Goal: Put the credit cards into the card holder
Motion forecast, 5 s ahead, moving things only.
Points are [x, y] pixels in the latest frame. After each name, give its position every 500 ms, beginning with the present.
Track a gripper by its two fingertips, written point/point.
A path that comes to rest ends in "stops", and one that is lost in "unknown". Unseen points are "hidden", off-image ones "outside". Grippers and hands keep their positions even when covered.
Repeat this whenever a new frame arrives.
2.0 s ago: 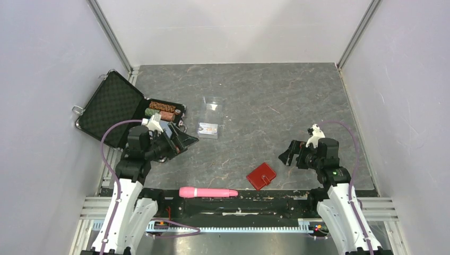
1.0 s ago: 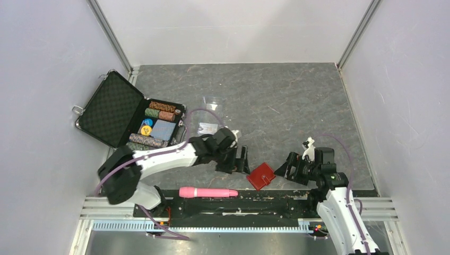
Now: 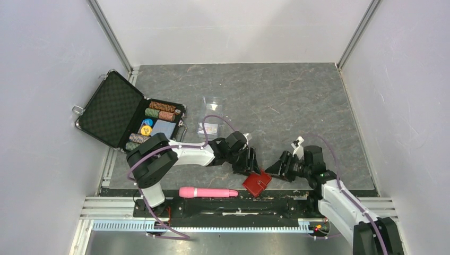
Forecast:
red card holder: [257, 182] [255, 182] [252, 182] [240, 179] [240, 179] [241, 177] [242, 167] [240, 163] [236, 158] [234, 158] [232, 161]
robot's left gripper: [250, 174]/[260, 174] [240, 176]/[252, 175] [244, 178]/[249, 178] [223, 177]/[232, 175] [230, 178]/[237, 176] [233, 180]/[238, 178] [226, 177]/[239, 172] [230, 172]/[238, 168] [237, 170]/[237, 169] [231, 164]/[232, 164] [229, 171]/[230, 171]
robot's right gripper: [265, 171]/[271, 175] [270, 175]/[278, 177] [262, 178]/[266, 180] [245, 165]/[254, 166] [250, 179]/[256, 180] [248, 178]/[249, 178] [250, 170]/[250, 170] [246, 163]/[246, 163] [245, 159]/[245, 159] [243, 154]/[255, 153] [234, 163]/[248, 161]

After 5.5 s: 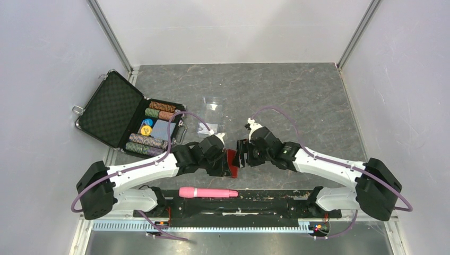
red card holder: [231, 163] [232, 163] [231, 166] [234, 167] [235, 166] [237, 160] [239, 162] [238, 171] [235, 175] [234, 174] [237, 167]
robot's left gripper: [230, 175]/[231, 175] [231, 175]/[232, 175] [230, 177]/[231, 177] [232, 178]/[233, 178] [234, 177]/[235, 177] [213, 166]/[230, 169] [210, 154]/[224, 167] [233, 155]/[240, 173] [240, 167]/[241, 170] [236, 163]/[236, 163] [243, 162]/[243, 162]
robot's right gripper: [234, 163]/[246, 160] [246, 162]/[252, 161] [251, 164]/[264, 162] [245, 168]/[253, 166] [244, 167]/[244, 167] [244, 151]/[244, 151] [245, 162]/[245, 162] [243, 168]/[243, 168] [243, 161]/[243, 161] [245, 155]/[249, 144] [246, 165]/[248, 151]

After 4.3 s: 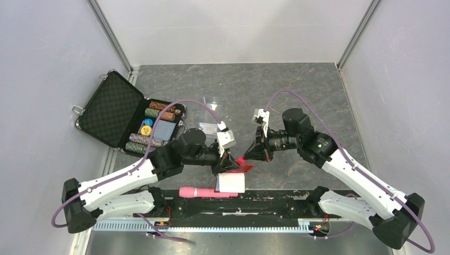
red card holder: [233, 178] [235, 170] [238, 162] [243, 156] [247, 154] [247, 157] [247, 158] [245, 161] stops
robot's left gripper: [239, 166]/[239, 166] [239, 162]/[239, 162] [243, 158]/[244, 160] [223, 152]/[238, 158] [227, 159]/[241, 163] [235, 161]/[244, 164] [238, 157]/[248, 162] [225, 158]/[238, 162] [230, 159]/[238, 162] [227, 161]/[236, 164] [235, 161]/[240, 163]
robot's right gripper: [244, 155]/[244, 155] [247, 162]/[252, 145] [245, 157]/[245, 157] [251, 145]/[251, 145] [251, 148]/[251, 148] [251, 150]/[251, 150] [251, 151]/[251, 151] [251, 152]/[251, 152] [250, 156]/[250, 156] [249, 153]/[249, 153] [249, 152]/[249, 152]

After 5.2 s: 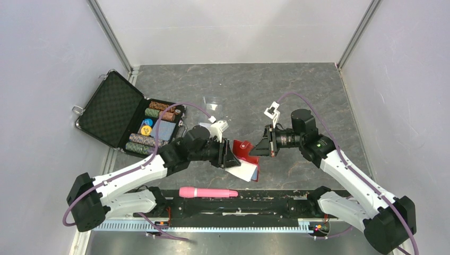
red card holder: [243, 161] [243, 160] [243, 158] [244, 157] [244, 158] [244, 158] [242, 161] [240, 161] [240, 173] stops
robot's left gripper: [236, 162]/[240, 163] [237, 160]/[243, 162] [237, 151]/[242, 155] [237, 152]/[244, 158] [237, 153]/[243, 163] [229, 143]/[240, 154] [237, 150]/[240, 155] [236, 154]/[236, 154] [237, 165]/[237, 165] stops
robot's right gripper: [249, 152]/[249, 152] [250, 151]/[250, 151] [249, 149]/[249, 149] [249, 149]/[249, 149] [249, 149]/[249, 149] [249, 150]/[249, 150] [249, 152]/[249, 152] [249, 149]/[254, 144] [252, 159]/[257, 147] [245, 173]/[247, 160] [247, 169]/[247, 169]

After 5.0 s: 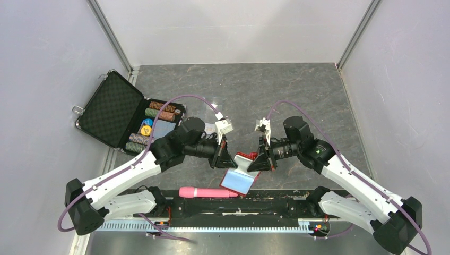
red card holder: [240, 174] [246, 162] [256, 158] [261, 161] stops
robot's left gripper: [238, 165]/[238, 165] [226, 145]/[237, 158] [223, 152]/[236, 158] [222, 154]/[236, 159] [216, 160]/[232, 163] [208, 149]/[224, 146] [196, 143]/[207, 135] [202, 133]/[207, 130] [202, 132]/[203, 132] [206, 128]/[216, 124] [217, 121]/[227, 120]
robot's right gripper: [247, 169]/[247, 169] [251, 159]/[251, 159] [259, 158]/[259, 158] [265, 156]/[276, 161] [279, 141]/[296, 145] [261, 147]/[275, 147] [250, 143]/[263, 141] [252, 149]/[265, 147] stops

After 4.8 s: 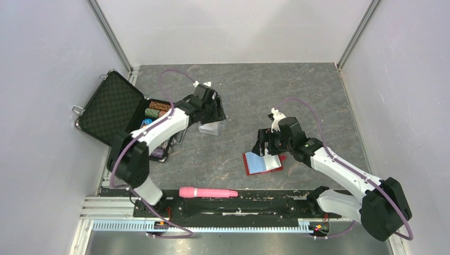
clear plastic card box: [213, 115] [219, 123] [226, 131] [228, 133] stops
white credit card: [209, 126] hidden hidden hidden hidden [218, 137] stops
robot's left gripper: [214, 120]/[225, 118] [225, 126]/[226, 127] [226, 138]/[229, 140] [218, 134]/[232, 142] [210, 152]/[224, 156] [200, 153]/[216, 155] [202, 151]/[215, 149] [205, 148]/[213, 145] [208, 148]/[213, 145] [208, 141]/[214, 138] [213, 138]/[216, 136]
robot's right gripper: [253, 150]/[267, 147] [257, 152]/[270, 150] [257, 147]/[271, 144] [248, 124]/[262, 120] [237, 113]/[247, 108] [249, 120]/[250, 119] [256, 130]/[261, 129] [243, 126]/[253, 122] [229, 140]/[234, 138] [225, 137]/[230, 135] [223, 138]/[228, 136]

